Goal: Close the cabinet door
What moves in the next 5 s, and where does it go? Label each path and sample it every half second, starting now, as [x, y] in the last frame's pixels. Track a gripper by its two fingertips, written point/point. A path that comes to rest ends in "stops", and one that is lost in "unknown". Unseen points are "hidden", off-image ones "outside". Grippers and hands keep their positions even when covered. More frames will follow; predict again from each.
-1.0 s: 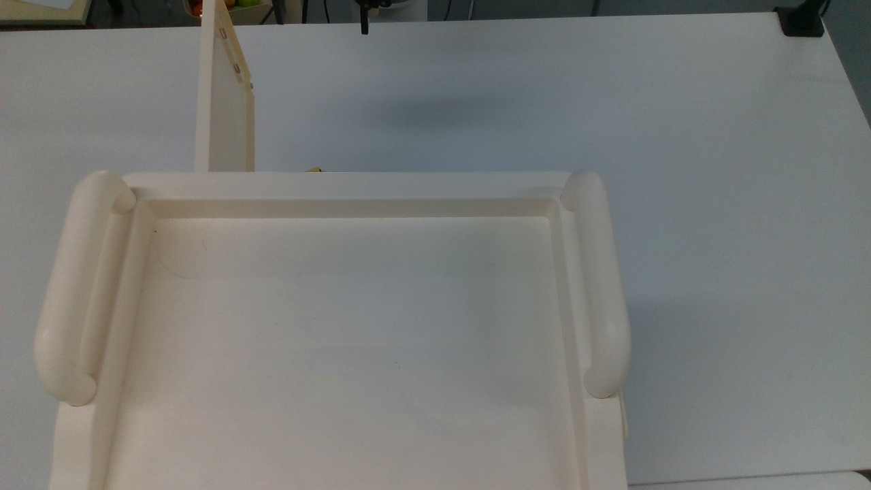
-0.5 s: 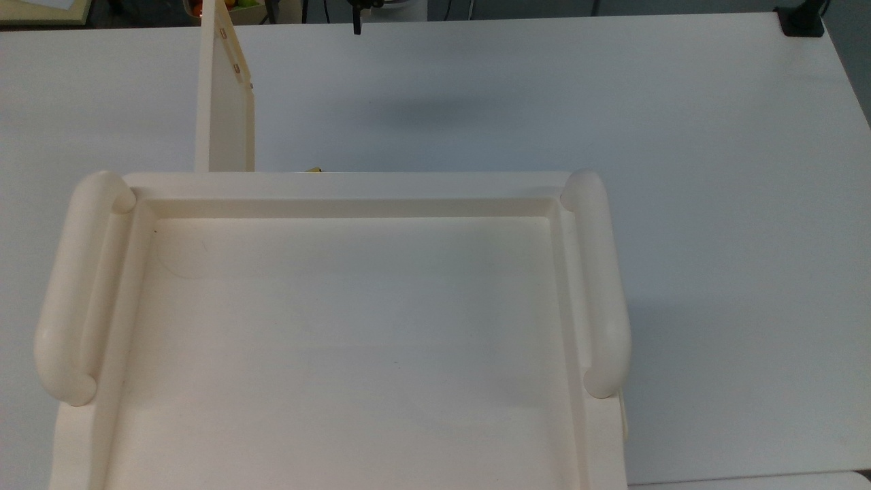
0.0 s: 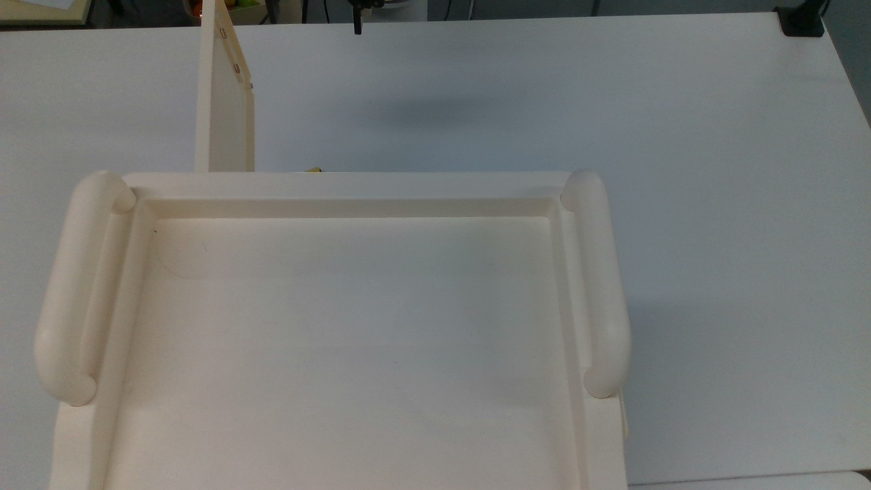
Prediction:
white cabinet door: [226, 131] [226, 131] [226, 131] [226, 131] [226, 131] [226, 131] [228, 131] [258, 136] [298, 150] [331, 174] [354, 205]
gripper: [282, 23]/[359, 32] [307, 34]/[339, 38] [327, 39]/[328, 39] [323, 23]/[324, 23] outside outside [167, 61]/[168, 61] [236, 74]/[236, 74] [307, 85]/[307, 85] [346, 129]/[346, 129] [369, 181]/[369, 181]

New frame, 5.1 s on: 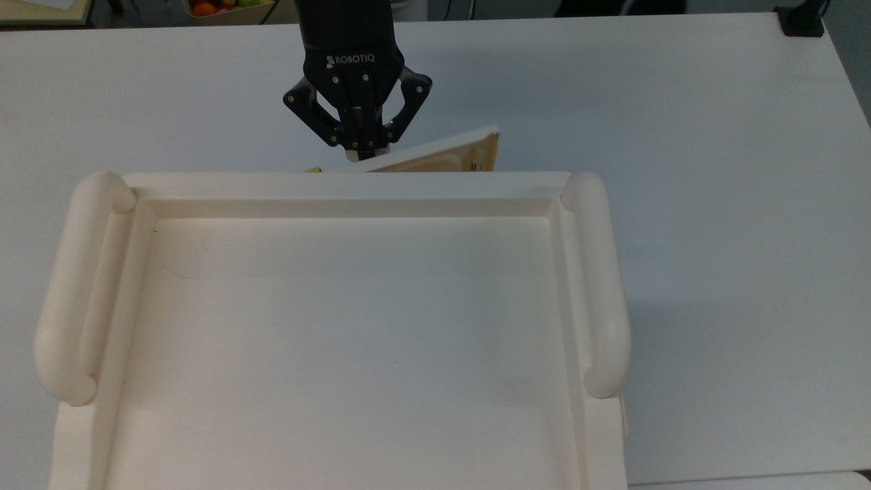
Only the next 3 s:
gripper: [373, 189]/[374, 189] [379, 210]/[380, 210] [376, 226]/[377, 226] [374, 231]/[375, 231] [382, 227]/[383, 227] [388, 137]/[389, 137] [356, 51]/[357, 51]

